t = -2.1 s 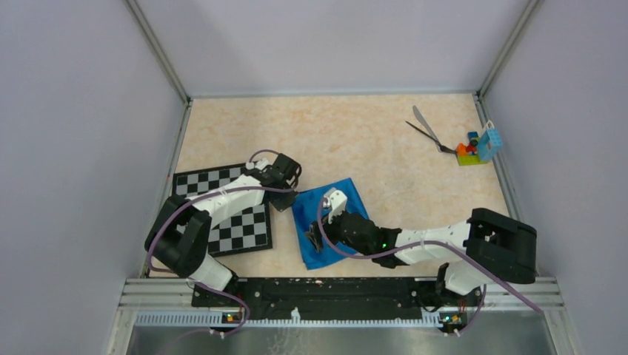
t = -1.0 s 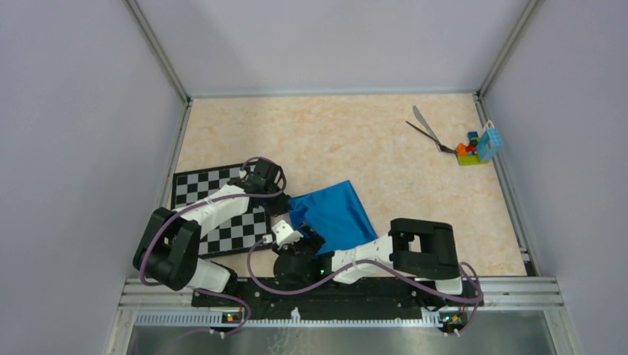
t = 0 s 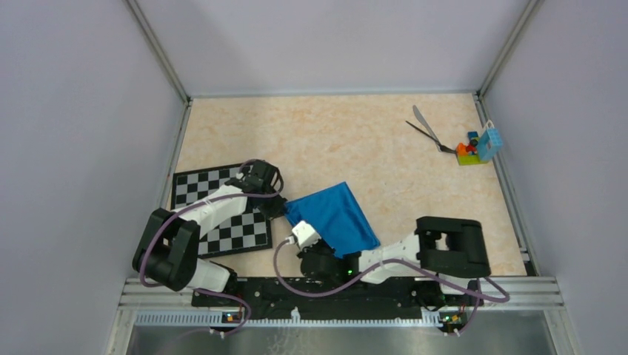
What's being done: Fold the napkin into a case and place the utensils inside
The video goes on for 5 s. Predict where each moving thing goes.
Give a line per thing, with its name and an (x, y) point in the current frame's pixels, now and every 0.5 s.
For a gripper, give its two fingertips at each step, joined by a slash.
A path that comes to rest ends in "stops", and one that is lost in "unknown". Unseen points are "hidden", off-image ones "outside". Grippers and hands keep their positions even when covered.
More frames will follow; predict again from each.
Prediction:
blue cloth napkin: (334, 222) (342, 230) (350, 232) (342, 225) (334, 217) stops
robot's left gripper: (286, 212)/(286, 212) (297, 208)/(297, 208) (310, 207)/(310, 207) (305, 196)/(305, 196) (292, 197)/(292, 197) (285, 199)/(304, 190) (276, 189)/(301, 184) (253, 196)/(279, 190) (247, 200)/(273, 194) (247, 200)/(272, 193) (258, 212)/(281, 203)
robot's right gripper: (308, 240)/(308, 240) (314, 243)/(314, 243) (324, 248)/(325, 247) (331, 239)/(332, 239) (317, 237)/(326, 226) (335, 232)/(346, 226) (360, 225)/(375, 221) (313, 255)/(327, 245) (317, 264)/(328, 254) (320, 259)/(324, 256) (323, 255)/(323, 255)

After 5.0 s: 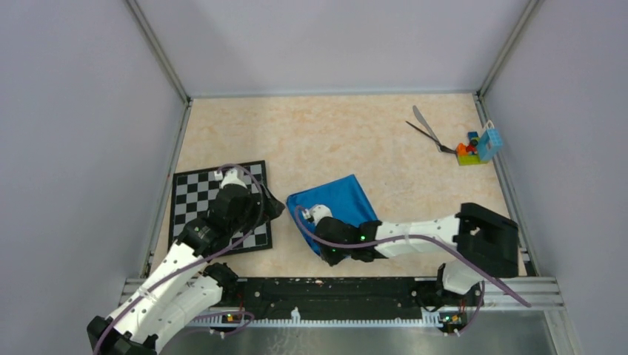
blue cloth napkin: (336, 216) (336, 214) (339, 212) (341, 213) (346, 216) (351, 216) (353, 215) (351, 213) (351, 209) stops
robot's left gripper: (260, 216)/(282, 205) (287, 231)/(301, 213) (289, 224)/(300, 208) (299, 204)/(300, 202) (315, 194)/(315, 194) (326, 195)/(326, 195) (327, 199)/(327, 199) (326, 197)/(326, 197) (323, 194)/(323, 194) stops
robot's right gripper: (323, 255)/(323, 254) (333, 247)/(333, 247) (340, 241)/(340, 241) (340, 243)/(340, 243) (345, 256)/(345, 256) (357, 255)/(357, 255) (354, 237)/(369, 232) (350, 229)/(368, 221) (350, 238)/(366, 228) (346, 243)/(363, 230) (352, 235)/(360, 229)

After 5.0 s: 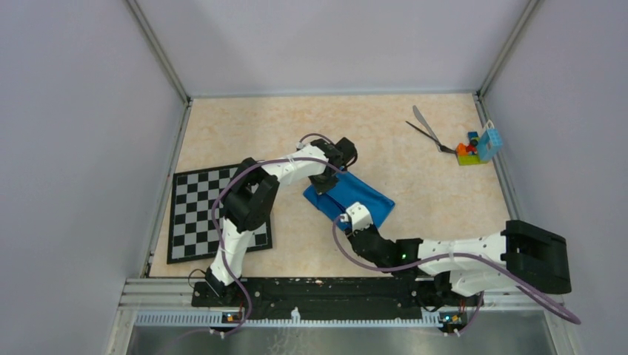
blue cloth napkin: (349, 204) (348, 206) (345, 204) (344, 202) (344, 200) (344, 199) (343, 196) (343, 192) (346, 187) (347, 184) (347, 191)
robot's left gripper: (320, 192)/(320, 192) (320, 191)/(320, 191) (317, 189)/(328, 184) (312, 172)/(321, 167) (312, 186)/(312, 186) (319, 182)/(319, 182) (319, 179)/(319, 179) (317, 175)/(317, 175) (319, 171)/(319, 171) (324, 166)/(324, 166) (325, 170)/(334, 168)
robot's right gripper: (352, 234)/(359, 229) (361, 223)/(361, 223) (360, 222)/(361, 222) (360, 221)/(360, 221) (359, 218)/(359, 218) (360, 216)/(360, 216) (362, 214)/(362, 214) (365, 208)/(365, 208) (367, 196)/(375, 195) (362, 198)/(370, 197) (352, 206)/(363, 205)

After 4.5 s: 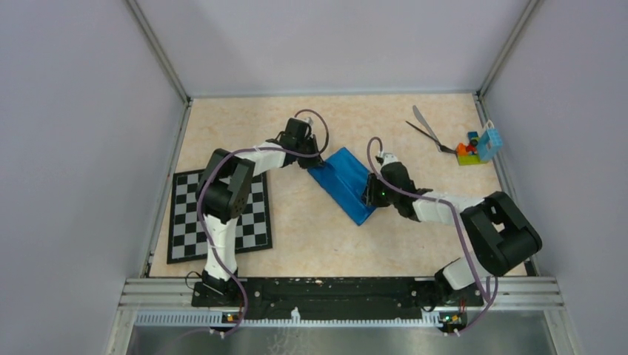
blue cloth napkin: (347, 184) (347, 192) (346, 199) (345, 203) (344, 207) (344, 211) (345, 213) stops
robot's left gripper: (324, 165)/(324, 165) (324, 170)/(336, 168) (332, 202)/(341, 202) (325, 225)/(338, 227) (325, 237)/(339, 242) (330, 238)/(330, 239) (340, 238)/(340, 238) (333, 236)/(348, 242) (326, 239)/(326, 239) (330, 249)/(330, 249) (323, 240)/(329, 241)
robot's right gripper: (361, 199)/(368, 199) (353, 203)/(364, 203) (360, 213)/(360, 213) (353, 225)/(356, 225) (354, 225)/(356, 225) (354, 225)/(354, 225) (353, 226)/(354, 226) (352, 226)/(355, 226) (333, 204)/(333, 204) (317, 217)/(317, 217) (322, 198)/(327, 199)

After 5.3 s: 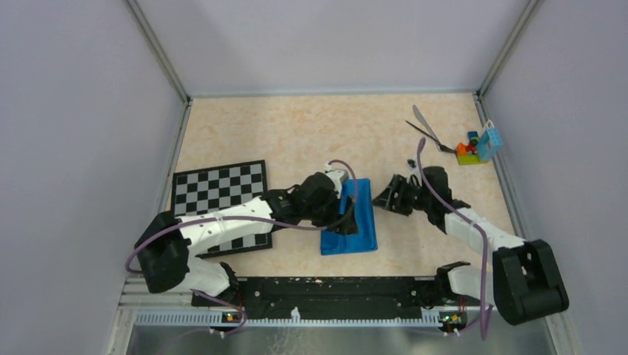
robot's left gripper: (337, 226)/(357, 231) (369, 242)/(386, 248) (370, 244)/(371, 245) (359, 243)/(359, 243) (363, 244)/(363, 244) (364, 244)/(364, 244) (368, 242)/(369, 242) (342, 196)/(342, 196) (336, 207)/(336, 207) (344, 201)/(344, 201) (339, 206)/(340, 205)
robot's right gripper: (371, 202)/(381, 206) (407, 202)/(423, 213) (404, 205)/(419, 215) (380, 206)/(391, 214) (369, 207)/(376, 213) (368, 202)/(371, 206) (367, 200)/(368, 200) (366, 196)/(366, 196) (361, 191)/(362, 191) (341, 186)/(342, 187) (338, 186)/(338, 186)

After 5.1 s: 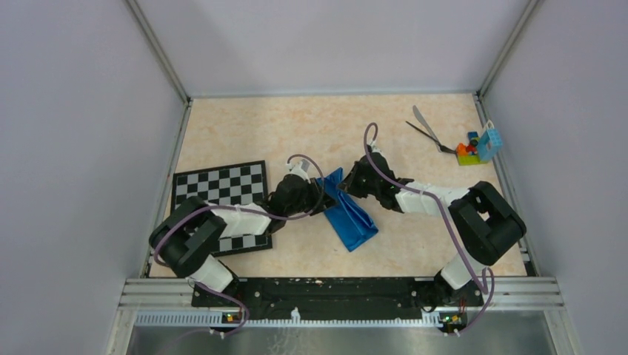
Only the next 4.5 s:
robot's left gripper: (335, 202)/(337, 201) (329, 201)/(329, 201) (330, 201)/(330, 201) (327, 203)/(327, 203) (316, 195)/(320, 194) (301, 190)/(306, 188) (297, 195)/(302, 193) (293, 197)/(298, 195) stops
robot's right gripper: (339, 186)/(339, 186) (336, 188)/(336, 188) (328, 192)/(328, 192) (325, 195)/(325, 195) (323, 200)/(324, 200) (321, 201)/(324, 200) (318, 200)/(327, 193) (313, 192)/(323, 184) (314, 195)/(320, 190) (317, 193)/(317, 193)

